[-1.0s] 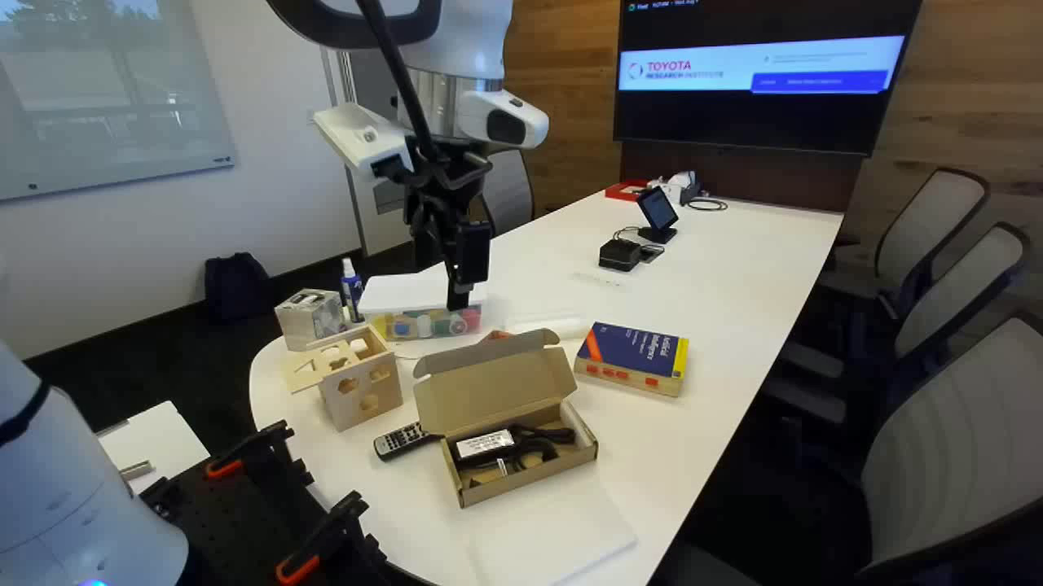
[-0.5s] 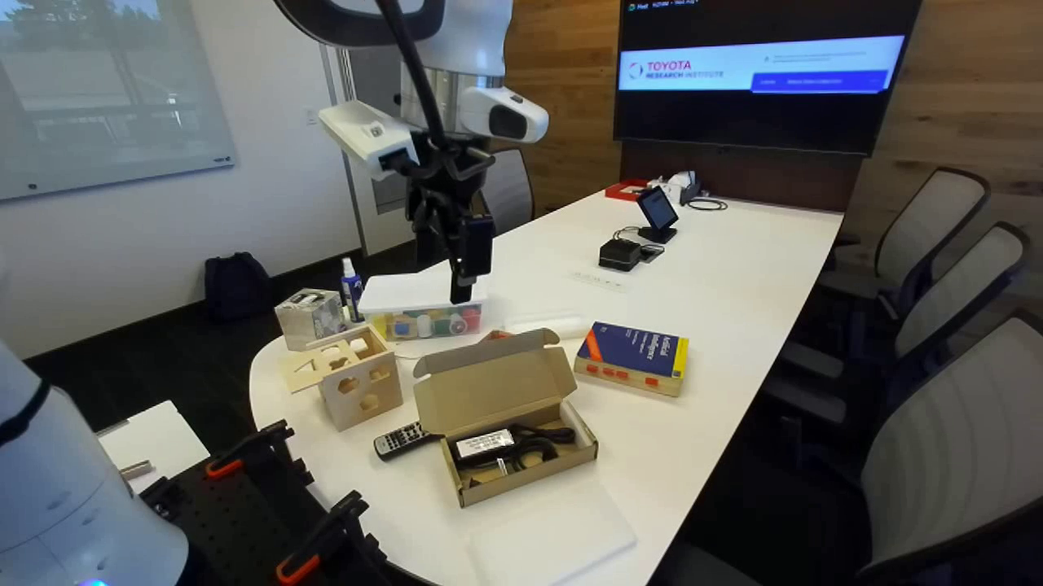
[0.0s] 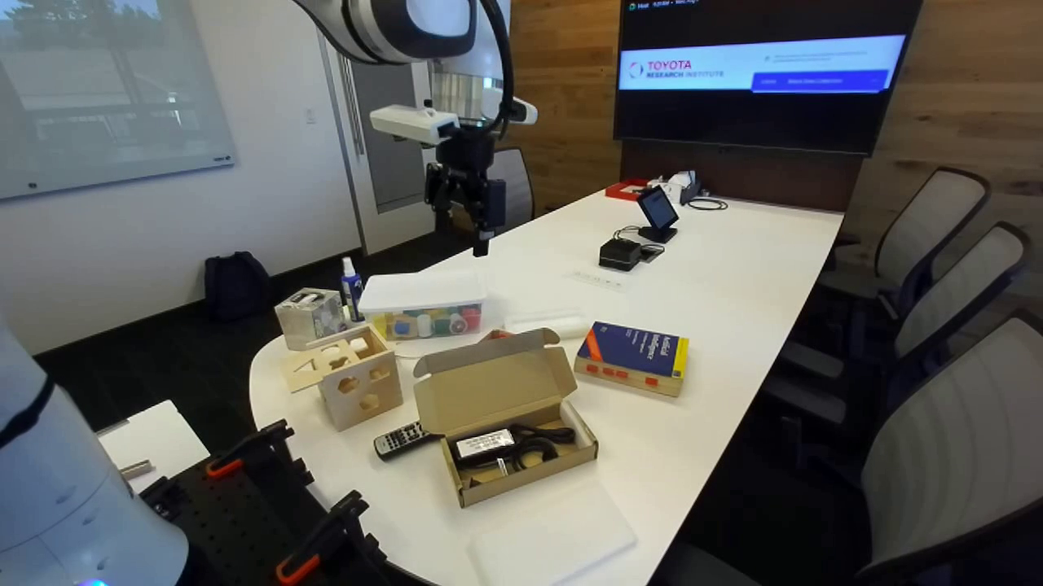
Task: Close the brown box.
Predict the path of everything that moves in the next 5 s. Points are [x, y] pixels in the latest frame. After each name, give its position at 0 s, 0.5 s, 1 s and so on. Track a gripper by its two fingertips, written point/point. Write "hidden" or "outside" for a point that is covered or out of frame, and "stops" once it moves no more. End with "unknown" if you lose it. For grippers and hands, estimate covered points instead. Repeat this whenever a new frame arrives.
brown cardboard box: [504, 417] [504, 417] [504, 417] [504, 417] [504, 417] [504, 417] [504, 416] [505, 415] [507, 418] [510, 428] [517, 443]
gripper: [480, 256]/[444, 239] [483, 298]/[454, 285] [489, 336]/[465, 323] [493, 353]/[470, 341] [489, 356]/[470, 349] [488, 361]/[474, 361] [491, 360]/[484, 363] [484, 358]/[480, 363] [467, 371]/[470, 379] [452, 378]/[463, 388] [461, 407]/[474, 413]

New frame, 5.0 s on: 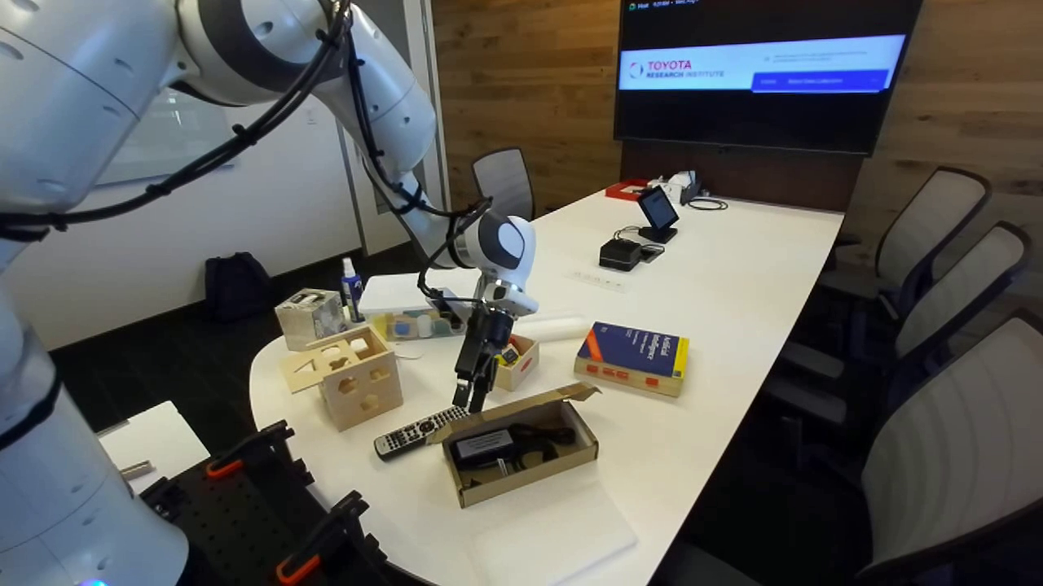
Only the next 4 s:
gripper: [461, 407]/[474, 413] [484, 428]/[497, 426] [497, 449]/[511, 442] [503, 457]/[517, 447] [503, 458]/[518, 446] [499, 454]/[516, 442] [505, 453]/[519, 439] [517, 440]/[527, 426] [533, 391]/[535, 377]

